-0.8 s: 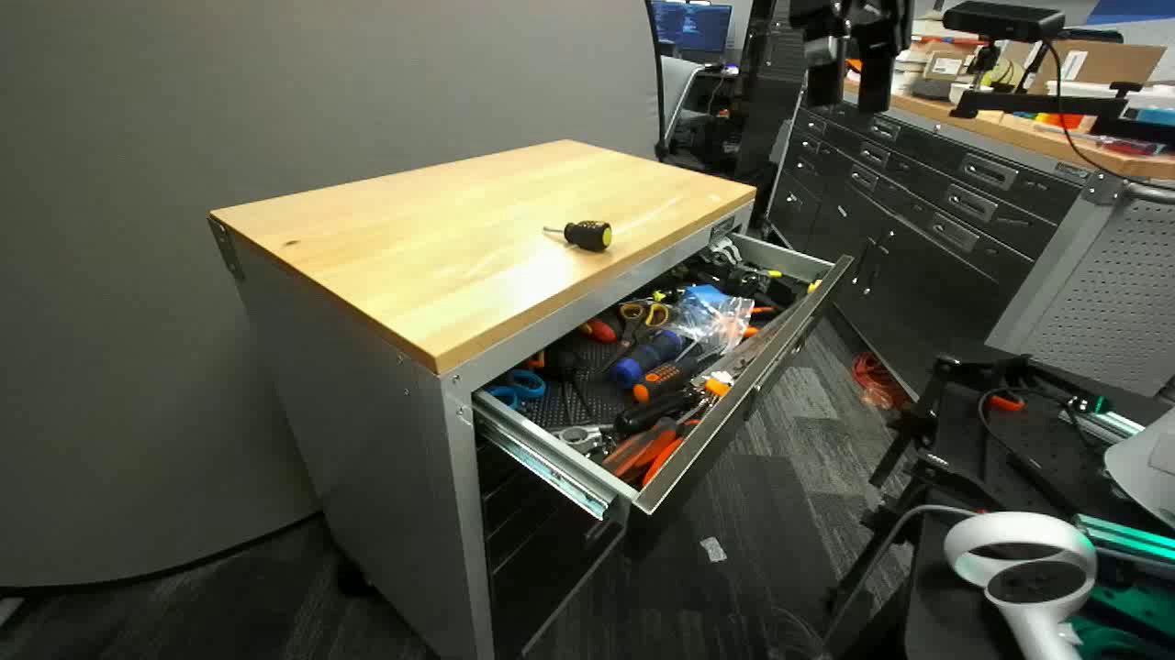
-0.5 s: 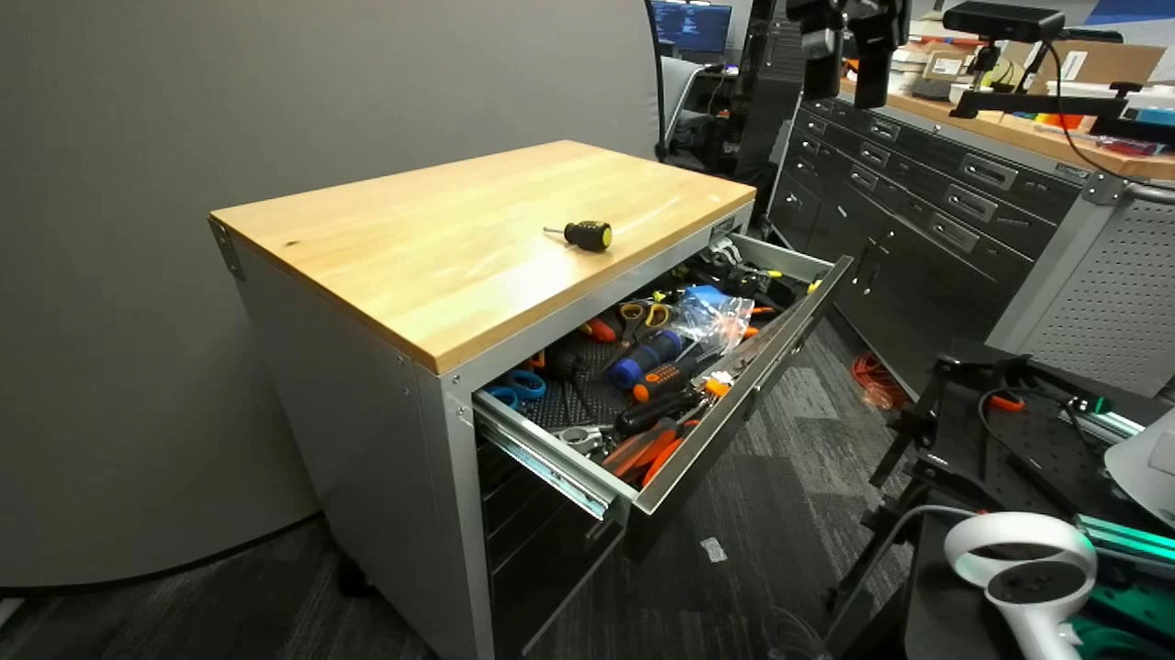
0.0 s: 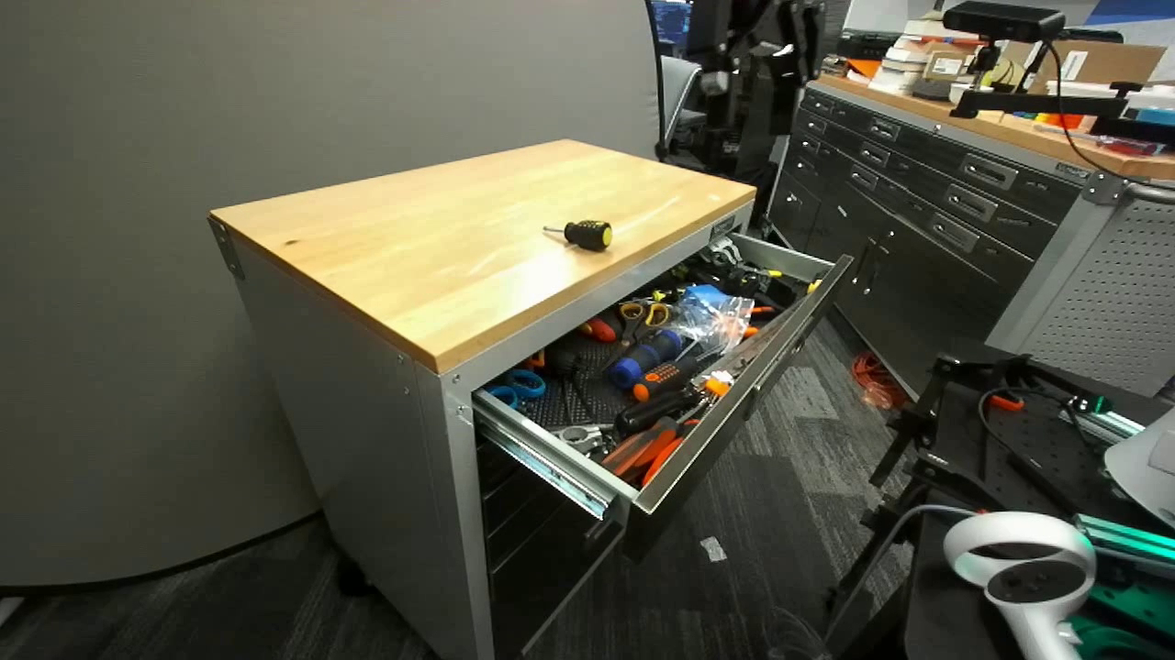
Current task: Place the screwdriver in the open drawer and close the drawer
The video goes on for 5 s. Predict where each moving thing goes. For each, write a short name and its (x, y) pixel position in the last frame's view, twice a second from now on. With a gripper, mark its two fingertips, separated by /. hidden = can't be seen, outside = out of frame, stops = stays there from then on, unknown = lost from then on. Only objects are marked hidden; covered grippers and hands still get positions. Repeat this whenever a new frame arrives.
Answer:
stubby black and yellow screwdriver: (582, 235) (582, 235) (583, 236) (584, 236) (642, 229) (656, 293) (638, 316) (637, 326) stops
gripper: (775, 137)/(719, 134) (663, 199)/(609, 210) (615, 242)/(572, 259) (575, 229)/(560, 236) (630, 229)/(617, 235) (665, 249)/(648, 255) (707, 284)/(662, 308) (787, 298)/(742, 332) (748, 296)/(687, 312) (779, 276)/(721, 287) (824, 320)/(770, 342)

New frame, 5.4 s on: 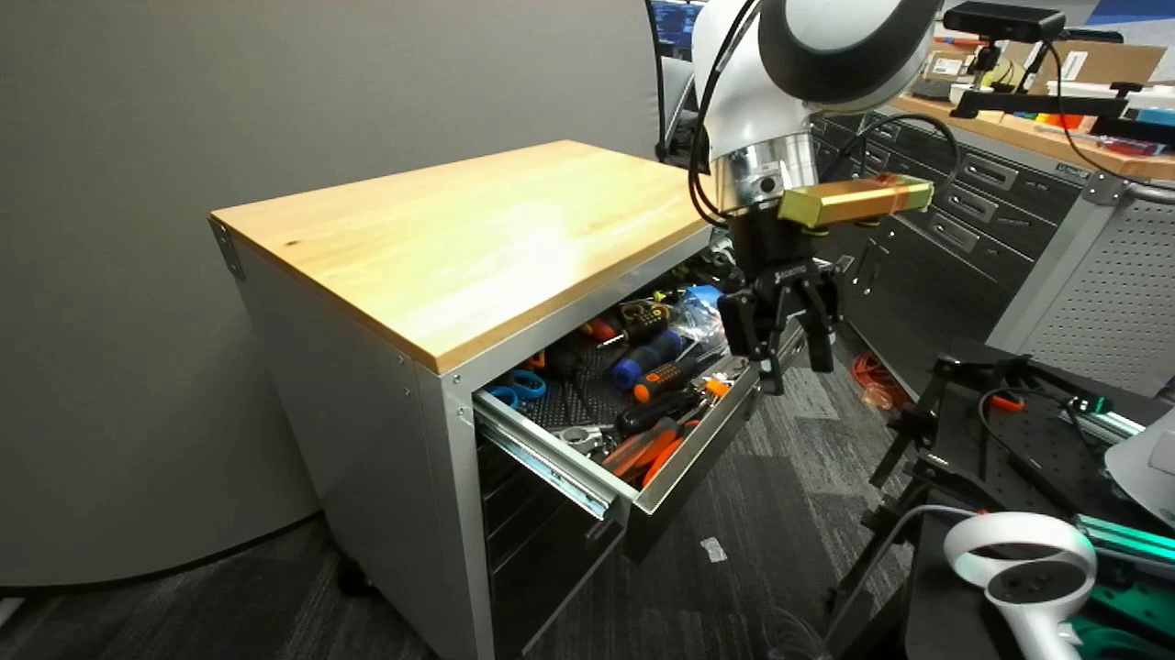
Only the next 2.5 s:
black metal tool drawer: (661, 374) (655, 371) (631, 365) (604, 358) (589, 354) (587, 354)
gripper: (821, 370)/(776, 392) (777, 410)/(764, 415) (704, 403)/(703, 403) (642, 378)/(641, 378) (609, 358)/(604, 359) (623, 331)/(578, 339)

